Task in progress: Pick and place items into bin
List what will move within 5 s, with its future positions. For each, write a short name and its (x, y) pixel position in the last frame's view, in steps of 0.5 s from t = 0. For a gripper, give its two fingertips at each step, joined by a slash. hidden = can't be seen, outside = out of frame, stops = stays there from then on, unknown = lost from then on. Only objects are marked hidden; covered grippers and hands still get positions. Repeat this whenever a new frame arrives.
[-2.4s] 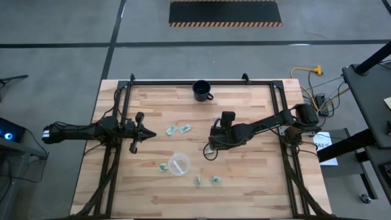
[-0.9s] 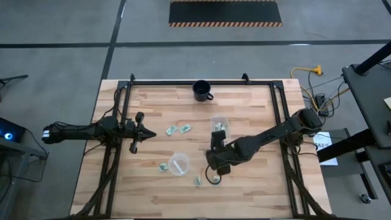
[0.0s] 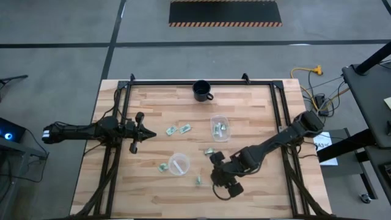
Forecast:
robot's right gripper: (219, 182)/(215, 176) (217, 185)/(213, 179) (217, 185)/(212, 179) (216, 184)/(212, 178) (216, 185)/(212, 179) (216, 183)/(212, 178) (214, 181)/(213, 180) (210, 180)/(210, 180) (209, 175)/(209, 175) (216, 152)/(216, 152) (221, 136)/(221, 136)

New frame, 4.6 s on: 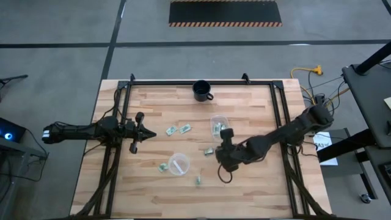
robot's right gripper: (218, 148)/(218, 148) (221, 134)/(221, 134) (221, 125)/(221, 125) (221, 124)/(221, 124) (221, 125)/(221, 122) (220, 127)/(220, 121) (218, 136)/(218, 128) (213, 146)/(211, 139) (210, 150)/(208, 143) (209, 154)/(206, 147) (208, 156)/(206, 149)

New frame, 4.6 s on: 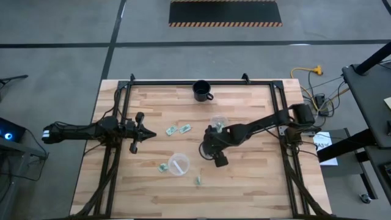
green wrapped candy: hidden hidden hidden hidden hidden hidden hidden hidden hidden (205, 141) (211, 130)
robot's right gripper: (208, 155)/(206, 148) (208, 156)/(206, 149) (208, 156)/(206, 149) (209, 155)/(207, 149) (209, 155)/(207, 150) (209, 155)/(207, 150) (207, 153)/(206, 152) (205, 153)/(205, 153) (203, 147)/(203, 147) (204, 139)/(204, 139) (211, 126)/(211, 126)

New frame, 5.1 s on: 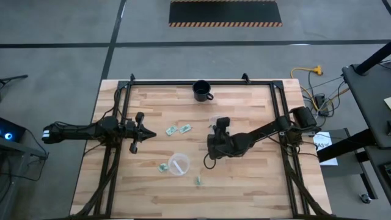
robot's left gripper: (156, 135)/(156, 135) (156, 135)/(156, 135) (156, 135)/(156, 135) (156, 135)/(156, 135) (156, 135)/(156, 135) (156, 135)/(156, 135) (156, 135)/(156, 135) (153, 130)/(153, 130) (148, 126)/(148, 126) (154, 119)/(154, 119) (168, 120)/(168, 120)
robot's right gripper: (213, 126)/(213, 126) (215, 126)/(215, 126) (216, 126)/(216, 126) (215, 128)/(216, 125) (216, 129)/(216, 124) (215, 129)/(216, 124) (214, 129)/(215, 124) (211, 132)/(212, 127) (206, 140)/(206, 135) (212, 140)/(212, 135) (222, 136)/(222, 131)

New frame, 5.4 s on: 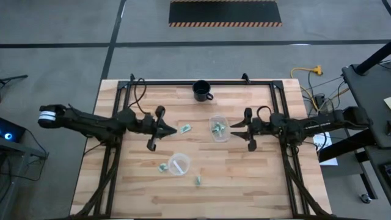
robot's left gripper: (175, 130)/(175, 130) (175, 144)/(175, 144) (178, 149)/(178, 149) (176, 157)/(176, 157) (180, 160)/(180, 160) (193, 165)/(193, 165) (198, 167)/(198, 167) (194, 169)/(194, 169) (200, 176)/(200, 176) (200, 182)/(200, 182) (200, 183)/(200, 183)
robot's right gripper: (230, 132)/(229, 127) (237, 131)/(236, 126) (243, 130)/(242, 125) (245, 130)/(245, 125) stops

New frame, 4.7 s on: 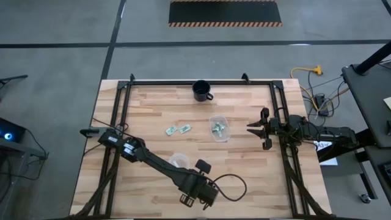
robot's left gripper: (199, 183)/(199, 183) (201, 182)/(201, 183) (202, 179)/(199, 186) (203, 181)/(199, 188) (202, 178)/(199, 185) (200, 181)/(198, 185) (198, 185)/(198, 186) (194, 183)/(194, 183) (192, 178)/(192, 179) (194, 171)/(193, 172) (192, 170)/(192, 170)

